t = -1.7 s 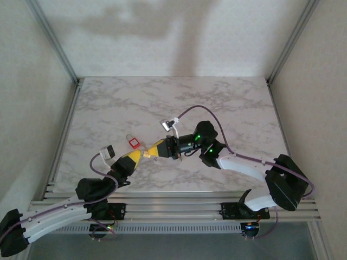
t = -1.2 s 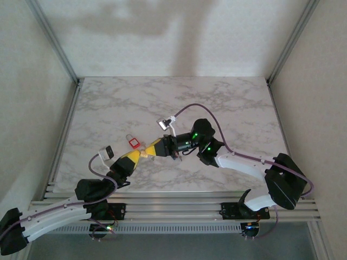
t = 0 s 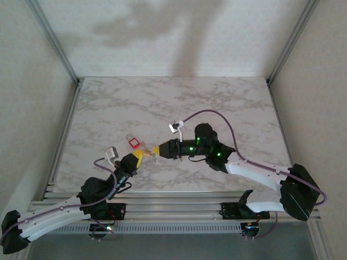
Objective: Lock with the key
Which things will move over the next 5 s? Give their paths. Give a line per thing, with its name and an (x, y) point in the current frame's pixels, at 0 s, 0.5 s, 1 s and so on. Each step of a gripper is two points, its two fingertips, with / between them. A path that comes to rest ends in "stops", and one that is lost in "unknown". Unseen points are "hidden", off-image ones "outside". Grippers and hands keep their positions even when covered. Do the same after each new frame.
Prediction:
brass padlock: (146, 153) (146, 153) (146, 153) (146, 153) (147, 154) (147, 154) (145, 152) (144, 151) (144, 151) (144, 151) (155, 149)
brass padlock's keys: (154, 157) (154, 157) (154, 157) (154, 157) (155, 157) (156, 158) (159, 161) (163, 162) (167, 161) (171, 160) (182, 151)
robot's right gripper: (154, 150)/(156, 149) (155, 153)/(156, 152) (153, 153)/(154, 153) (152, 154)/(153, 154) (153, 154)/(153, 154) (155, 155)/(155, 155) (159, 158)/(159, 158) (163, 159)/(163, 159) (166, 157)/(166, 157) (169, 157)/(169, 157) (179, 148)/(179, 148)

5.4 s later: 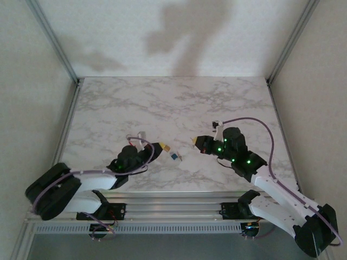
brass padlock: (165, 148) (172, 144) (179, 141) stops
brass padlock's keys: (194, 142) (197, 143) (200, 145) (201, 145) (201, 146) (201, 147) (200, 148) (196, 146) (191, 143) (188, 141) (188, 141)
robot's left gripper: (163, 145)/(163, 145) (177, 133)/(177, 133) (181, 133)/(181, 133) (181, 135)/(181, 135) (180, 134)/(181, 134) (174, 135)/(180, 133) (168, 123)/(180, 119) (154, 121)/(169, 116) (142, 132)/(157, 127) (137, 137)/(151, 131) (136, 137)/(150, 132)
robot's right gripper: (194, 140)/(194, 140) (202, 143)/(202, 143) (203, 144)/(203, 144) (203, 144)/(203, 144) (203, 144)/(203, 144) (202, 145)/(202, 145) (202, 146)/(202, 146) (194, 140)/(194, 140) (188, 136)/(188, 136) stops

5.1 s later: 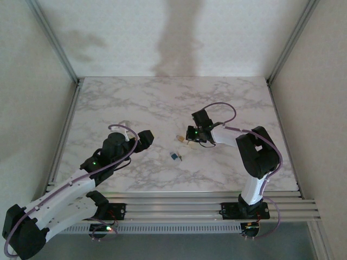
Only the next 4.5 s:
robot's left gripper: (136, 138)/(150, 132) (134, 138)/(149, 132) (126, 135)/(141, 127) (118, 135)/(132, 125) (106, 134)/(121, 122) (101, 126)/(120, 116) (89, 123)/(107, 113) (85, 128)/(103, 118) (89, 128)/(108, 122) (89, 127)/(108, 121)
robot's right gripper: (188, 136)/(189, 136) (185, 135)/(194, 137) (192, 119)/(210, 119) (212, 129)/(232, 129) (227, 133)/(248, 135) (238, 129)/(257, 134) (236, 127)/(255, 132) (232, 127)/(251, 131) (228, 125)/(247, 127) (228, 125)/(247, 127)

